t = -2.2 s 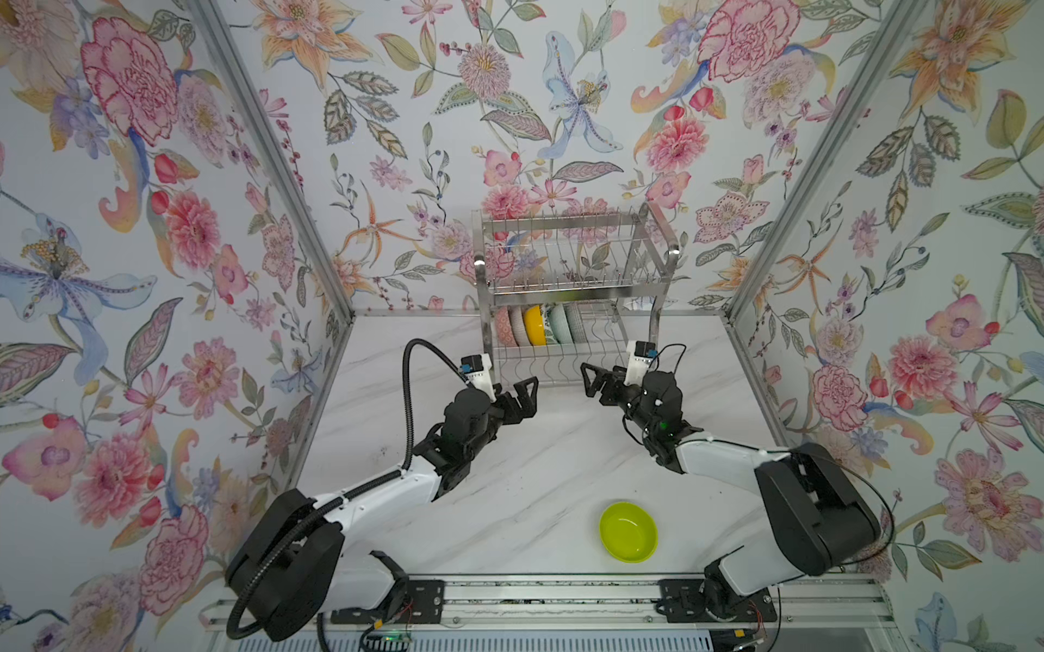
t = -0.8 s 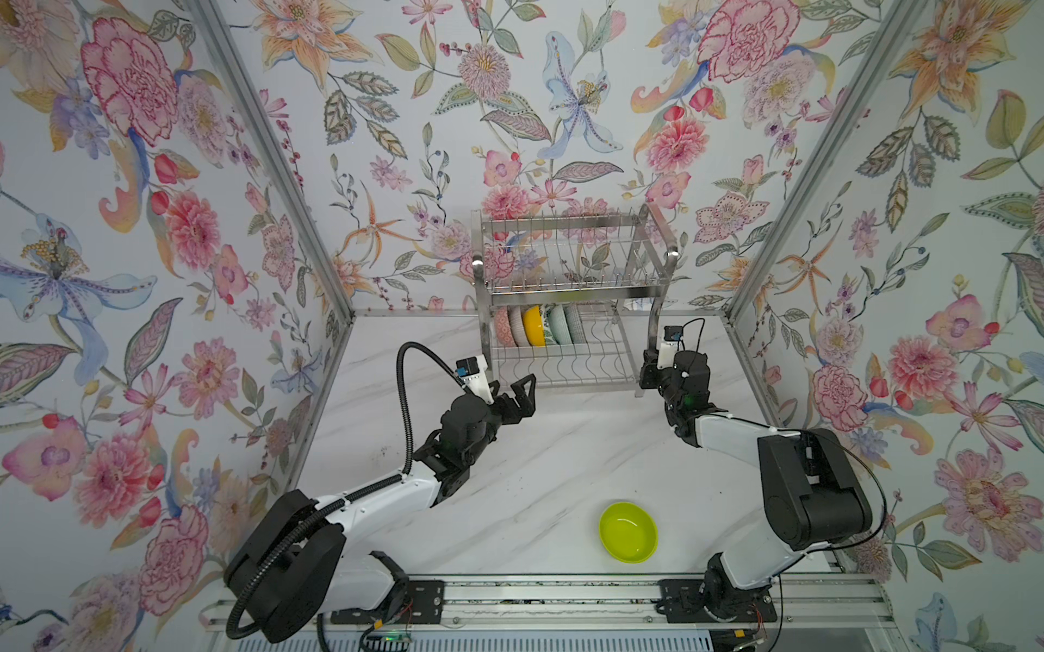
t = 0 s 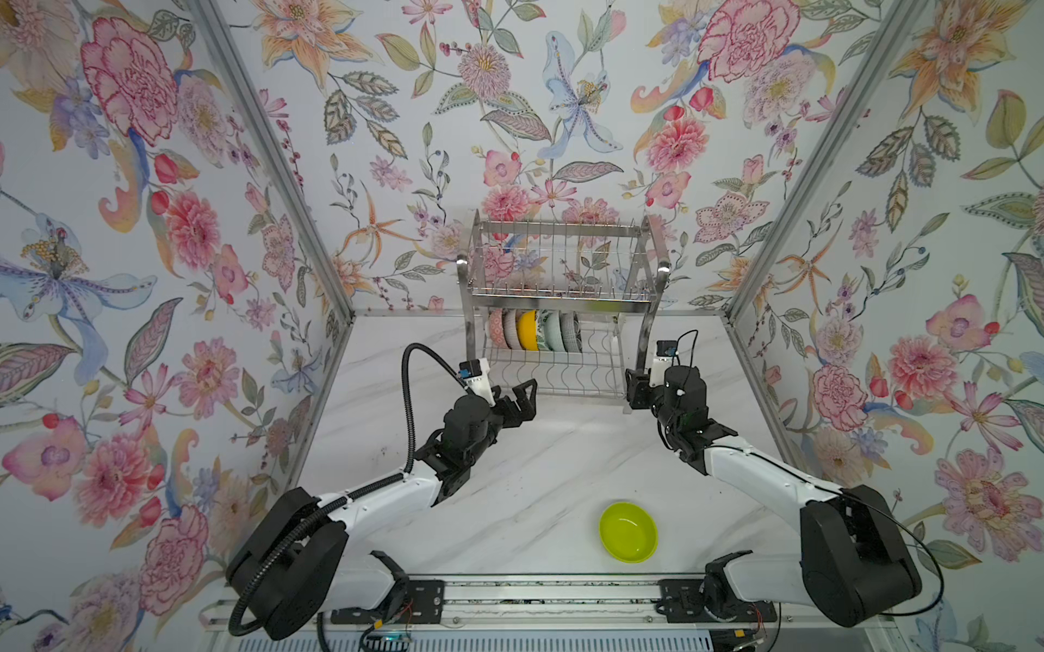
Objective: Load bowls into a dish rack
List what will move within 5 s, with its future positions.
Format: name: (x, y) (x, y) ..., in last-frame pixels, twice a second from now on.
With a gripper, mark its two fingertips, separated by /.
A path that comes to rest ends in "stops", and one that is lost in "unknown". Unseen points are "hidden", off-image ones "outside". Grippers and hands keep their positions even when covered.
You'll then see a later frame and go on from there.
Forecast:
lime green bowl: (628, 531) (628, 531) (628, 531) (626, 527) (615, 503) (589, 460) (574, 429) (566, 401) (550, 391) (534, 390) (524, 389)
robot's left gripper: (501, 389)/(536, 383) (517, 396)/(551, 393) (520, 405)/(552, 402) (520, 408)/(552, 405) (520, 410)/(552, 407) (502, 409)/(536, 404) (485, 413)/(521, 406) (501, 412)/(531, 406) (514, 406)/(536, 401) (516, 393)/(520, 392) (512, 391)/(515, 391)
robot's right gripper: (627, 372)/(648, 372) (622, 428)/(651, 431) (616, 491)/(642, 496) (627, 517)/(649, 522) (630, 505)/(634, 506) (607, 461)/(609, 461) (585, 422)/(587, 422) (582, 400)/(584, 400) (565, 385)/(567, 385) (552, 386)/(553, 386) (541, 381)/(557, 382)

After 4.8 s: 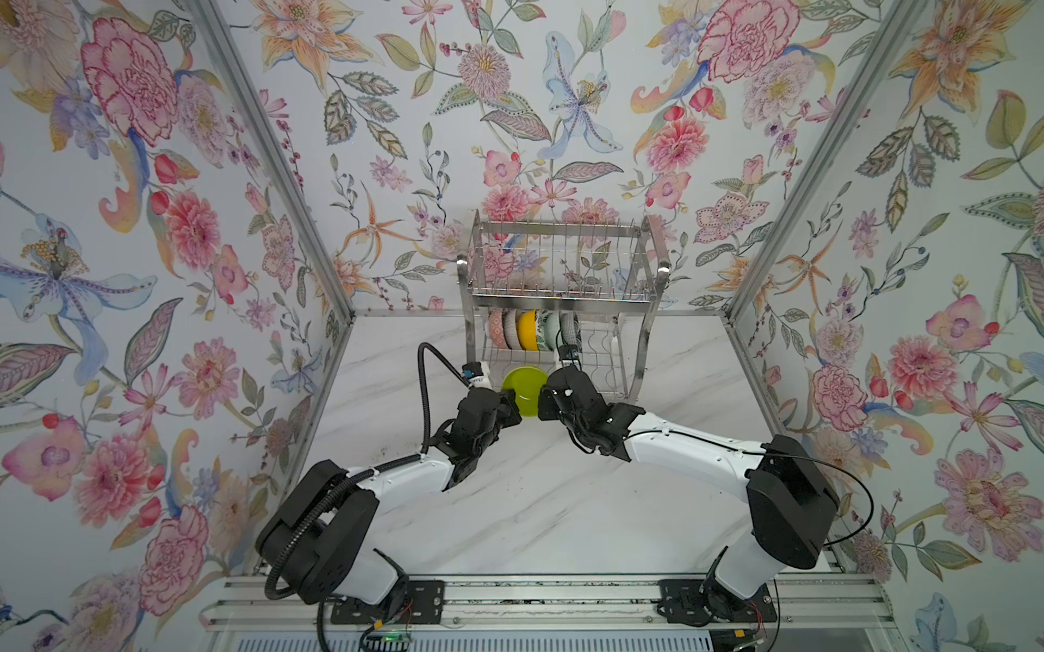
lime green bowl: (527, 391) (520, 386) (528, 383) (537, 381) (546, 379) (554, 377) (559, 375) (593, 379) (686, 393) (706, 355) (679, 330)
robot's left gripper: (512, 393)/(515, 392) (503, 388)/(506, 387) (497, 377)/(500, 376) (514, 375)/(517, 375) (516, 375)/(519, 375) (524, 375)/(527, 376) (523, 375)/(535, 375) (527, 380)/(570, 391) (545, 378)/(585, 387) (556, 373)/(594, 373) (550, 368)/(586, 366)
robot's right gripper: (544, 387)/(551, 387) (543, 371)/(570, 377) (585, 355)/(598, 381) (584, 349)/(574, 380) (569, 350)/(556, 374) (558, 353)/(552, 363) (557, 355)/(556, 357) (594, 360)/(593, 361) (692, 380)/(692, 381) (701, 332)/(701, 333) (669, 312)/(669, 313)

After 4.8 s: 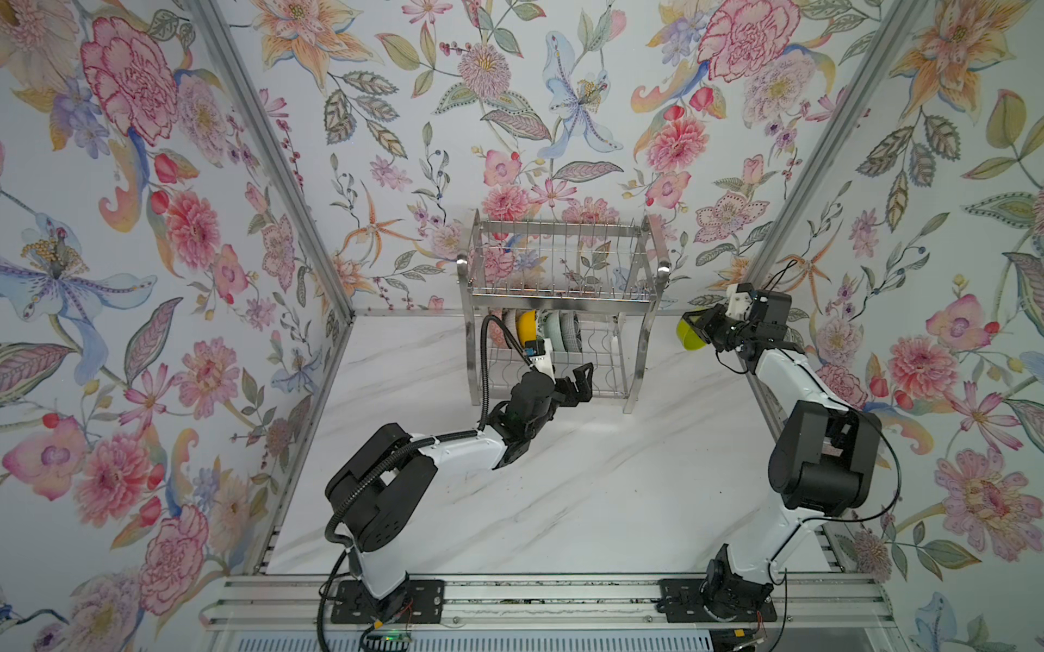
lime green bowl: (692, 333) (660, 325) (631, 325) (609, 329) (595, 327) (587, 329) stops
robot's left gripper: (554, 367)/(590, 366) (541, 367)/(577, 363) (533, 368)/(568, 364) (529, 371)/(565, 366) (528, 372)/(563, 367) (527, 372)/(563, 367) stops
robot's right gripper: (684, 316)/(685, 316) (649, 311)/(650, 311) (618, 319)/(619, 320) (605, 324)/(606, 324) (591, 315)/(591, 316) (586, 320)/(586, 321) (584, 323)/(584, 324) (581, 327)/(581, 328) stops

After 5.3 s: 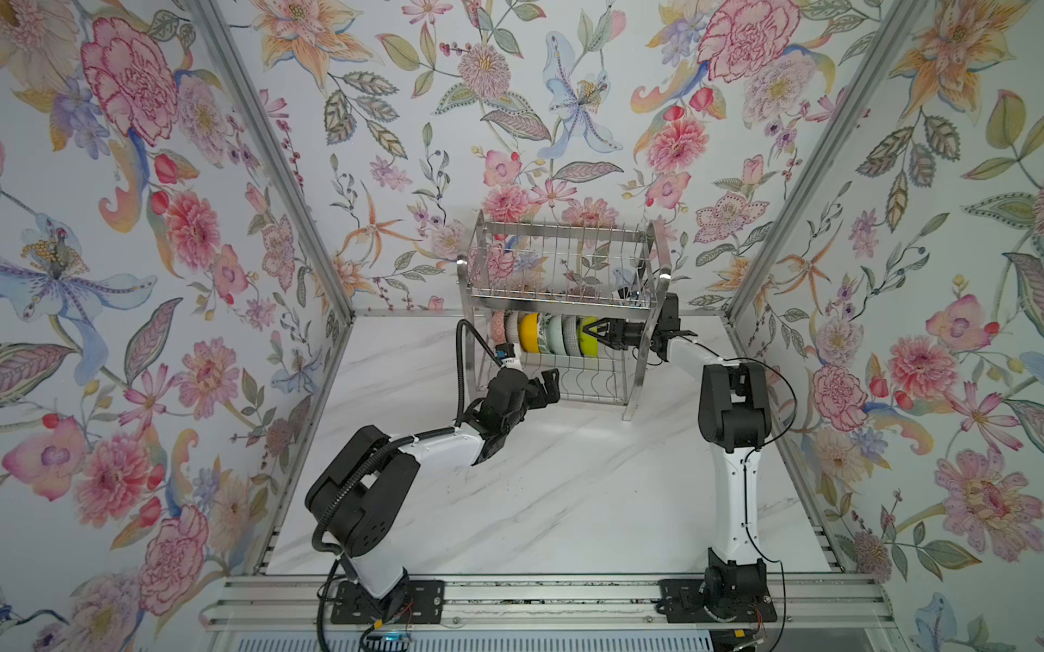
robot's left gripper: (521, 377)/(556, 372) (521, 377)/(556, 371) (521, 377)/(556, 371) (521, 377)/(556, 371) (520, 378)/(555, 371) (519, 377)/(555, 371) (519, 378)/(554, 372) (519, 378)/(554, 372) (519, 378)/(554, 372) (512, 377)/(549, 371) (436, 367)/(477, 354)
robot's right gripper: (583, 329)/(588, 334) (583, 323)/(588, 328) (582, 325)/(591, 331) (581, 322)/(594, 325) (576, 328)/(591, 329) (577, 343)/(593, 343) (584, 342)/(600, 341) (586, 336)/(602, 335) (599, 345)/(616, 345) (651, 345)/(669, 353) (712, 359)/(740, 383)

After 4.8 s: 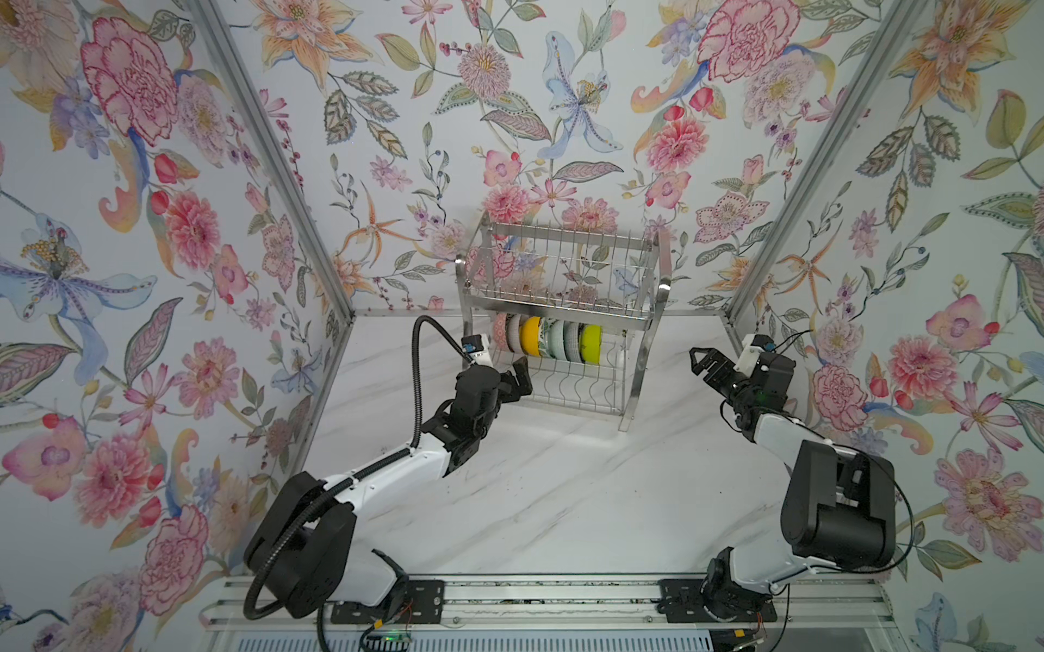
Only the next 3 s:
robot's left gripper: (484, 366)/(524, 359) (361, 399)/(402, 374) (330, 431)/(366, 407) (356, 403)/(398, 388) (363, 411)/(406, 400) (370, 412)/(413, 404) (365, 403)/(407, 393)
robot's right gripper: (692, 351)/(716, 369) (721, 402)/(755, 428) (707, 403)/(747, 422) (708, 404)/(749, 422) (703, 401)/(745, 418) (692, 403)/(734, 416) (699, 397)/(740, 412)

